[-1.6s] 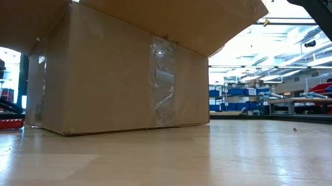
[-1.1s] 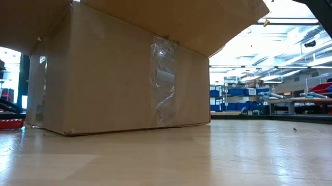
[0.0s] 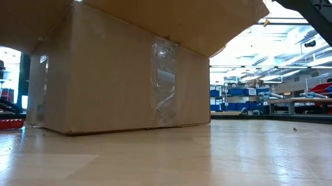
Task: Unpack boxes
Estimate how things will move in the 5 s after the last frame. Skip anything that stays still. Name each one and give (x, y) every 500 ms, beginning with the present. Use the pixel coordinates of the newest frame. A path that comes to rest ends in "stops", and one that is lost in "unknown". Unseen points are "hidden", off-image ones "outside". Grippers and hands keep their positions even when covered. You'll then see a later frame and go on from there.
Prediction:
open cardboard box: (123, 67) (129, 66) (134, 66) stops

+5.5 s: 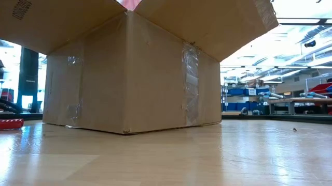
open cardboard box: (133, 68) (133, 68) (133, 68) (133, 68) (133, 68) (133, 69) (137, 68) (141, 68) (151, 66) (152, 65) (160, 63)

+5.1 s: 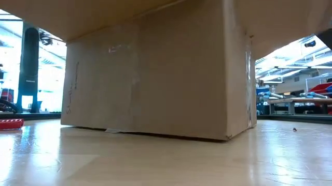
open cardboard box: (162, 62) (145, 63) (127, 63) (110, 64) (104, 64) (104, 63) (146, 65) (164, 64) (175, 63) stops
red box cutter: (9, 124) (8, 124) (8, 124) (7, 124) (2, 124) (2, 124) hidden hidden hidden hidden hidden

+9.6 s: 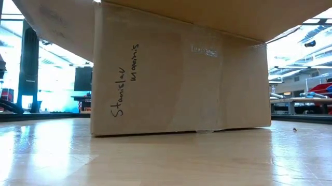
open cardboard box: (173, 63) (173, 63) (172, 63) (171, 63) (171, 63) (171, 63) (171, 63) (171, 63) (171, 63) (165, 62) (161, 62)

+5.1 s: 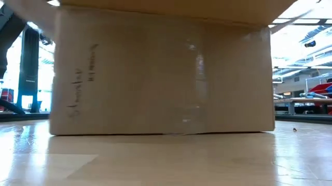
open cardboard box: (161, 62) (147, 62) (141, 61) (139, 61) (131, 60) (163, 63) (158, 62) (152, 63) (158, 65) stops

